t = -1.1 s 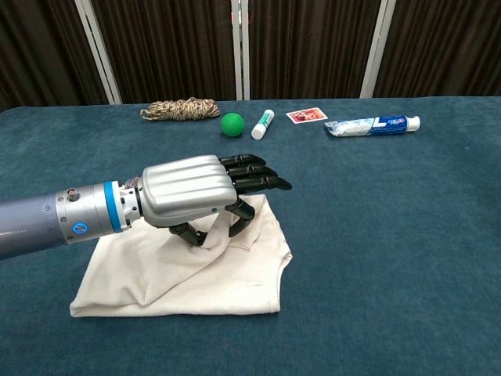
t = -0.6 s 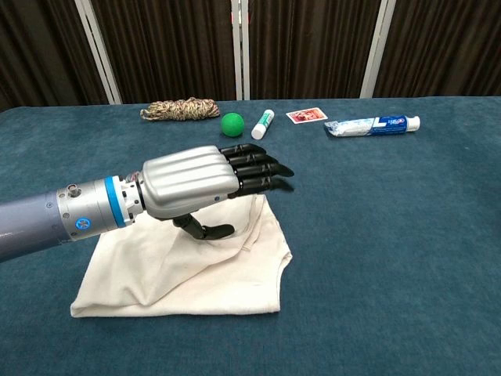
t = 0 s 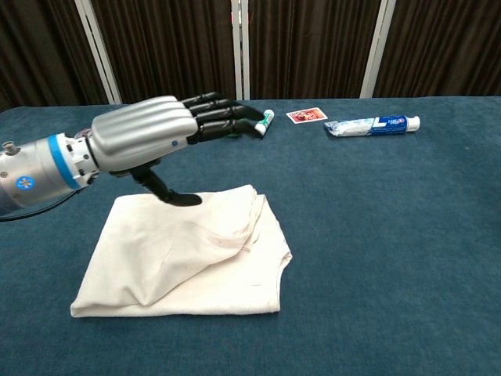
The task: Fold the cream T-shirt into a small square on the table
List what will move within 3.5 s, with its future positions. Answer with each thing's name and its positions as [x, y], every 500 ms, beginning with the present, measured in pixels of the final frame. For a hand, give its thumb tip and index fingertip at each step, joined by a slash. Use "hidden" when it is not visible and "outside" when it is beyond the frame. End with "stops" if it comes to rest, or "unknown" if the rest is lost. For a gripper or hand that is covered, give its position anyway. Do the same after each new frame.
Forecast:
silver and black robot hand: [200, 201]/[261, 137] [162, 244]/[191, 219] [179, 230]/[191, 226] [193, 225]/[203, 227] [215, 240]/[225, 244] [238, 270]/[261, 272] [258, 268]/[339, 236] [268, 233]/[338, 184]

